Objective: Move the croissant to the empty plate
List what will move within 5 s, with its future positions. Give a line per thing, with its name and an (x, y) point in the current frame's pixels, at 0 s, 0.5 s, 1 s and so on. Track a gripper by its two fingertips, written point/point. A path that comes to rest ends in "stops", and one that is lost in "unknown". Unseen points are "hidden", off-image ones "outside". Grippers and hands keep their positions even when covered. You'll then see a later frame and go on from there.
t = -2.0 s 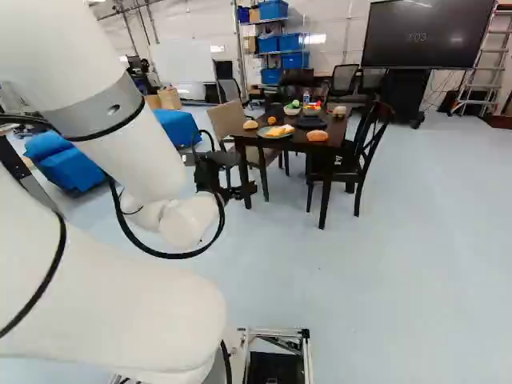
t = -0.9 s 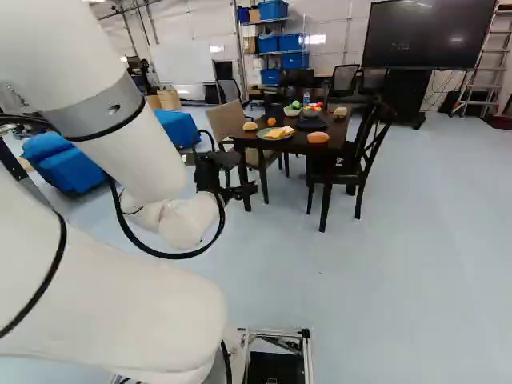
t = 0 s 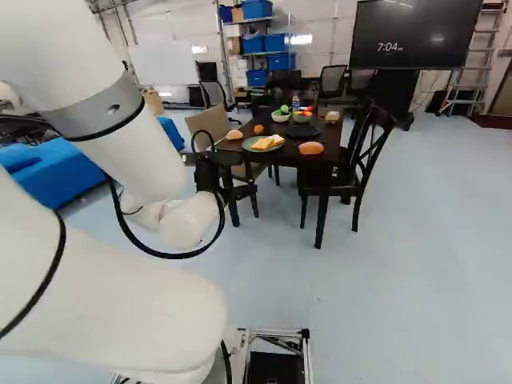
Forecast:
golden brown croissant: (258, 130) (239, 136) (236, 142) (231, 148) (218, 154) (202, 163) (190, 172) (186, 178) stops
black two-finger gripper: (216, 181)/(253, 182) (216, 181)/(253, 182) (216, 181)/(253, 182) (216, 181)/(253, 182) (216, 181)/(253, 182) (216, 181)/(253, 182) (216, 181)/(253, 182) (216, 181)/(253, 182) (216, 178)/(253, 180) (212, 170)/(249, 169) (201, 164)/(238, 162)

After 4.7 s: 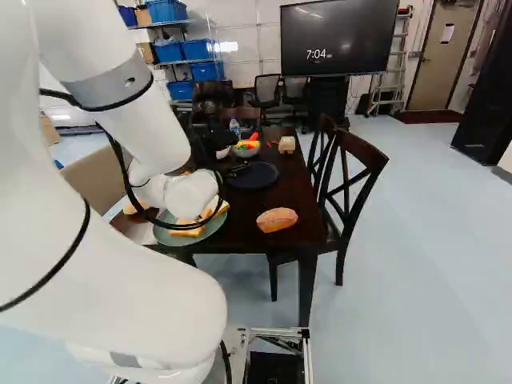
black two-finger gripper: (210, 166)/(246, 164) (196, 163)/(233, 160) (184, 160)/(221, 156) (181, 154)/(219, 150) (175, 152)/(213, 148) (165, 154)/(204, 149) (159, 159)/(198, 154) (156, 166)/(197, 160) (158, 176)/(199, 169) (163, 181)/(199, 175) (168, 182)/(197, 176)

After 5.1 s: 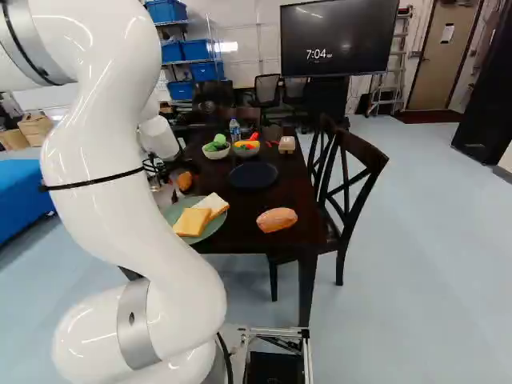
golden brown croissant: (185, 181) (185, 181) (184, 180) (185, 177) (187, 173) (194, 167) (204, 160) (216, 155) (228, 153) (241, 155) (246, 158)
black two-finger gripper: (170, 182)/(197, 177) (175, 181)/(194, 178) (175, 181)/(193, 177) (176, 178)/(194, 175) (178, 174)/(196, 171) (185, 168)/(203, 164) (195, 160)/(213, 157) (207, 154)/(225, 152) (219, 152)/(238, 151) (231, 154)/(250, 154) (237, 157)/(256, 157)

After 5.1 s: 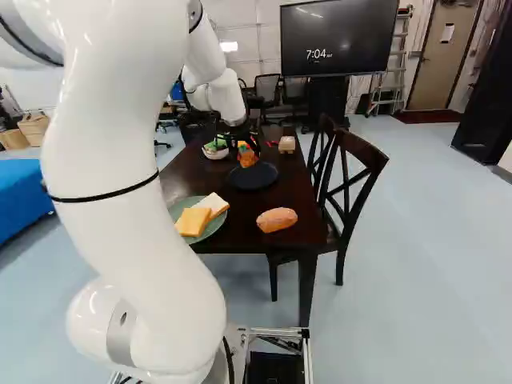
golden brown croissant: (247, 158) (250, 162) (252, 169) (252, 172) (253, 172) (253, 173) (253, 173) (253, 173) (253, 173) (254, 171) (256, 166)
black two-finger gripper: (238, 158)/(257, 158) (242, 162)/(259, 162) (243, 168)/(261, 168) (241, 168)/(262, 168) (237, 165)/(265, 165) (232, 161)/(266, 161) (226, 155)/(260, 156) (217, 154)/(253, 154) (211, 155)/(248, 155) stops

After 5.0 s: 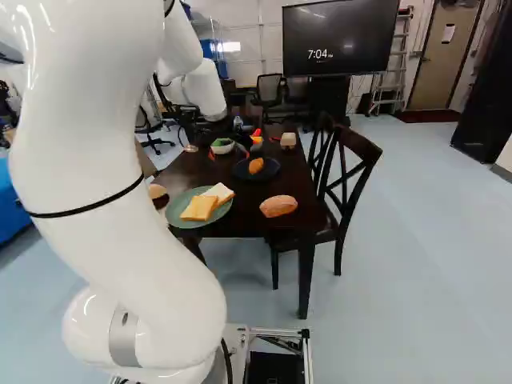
golden brown croissant: (256, 166) (259, 160) (262, 154) (265, 149) stops
black two-finger gripper: (211, 156)/(248, 155) (211, 156)/(248, 155) (211, 156)/(248, 155) (211, 156)/(248, 155) (211, 156)/(248, 155) (211, 156)/(248, 156) (213, 158)/(249, 158) (214, 162)/(250, 162) (214, 166)/(250, 168) (215, 170)/(251, 172) (215, 175)/(252, 176)

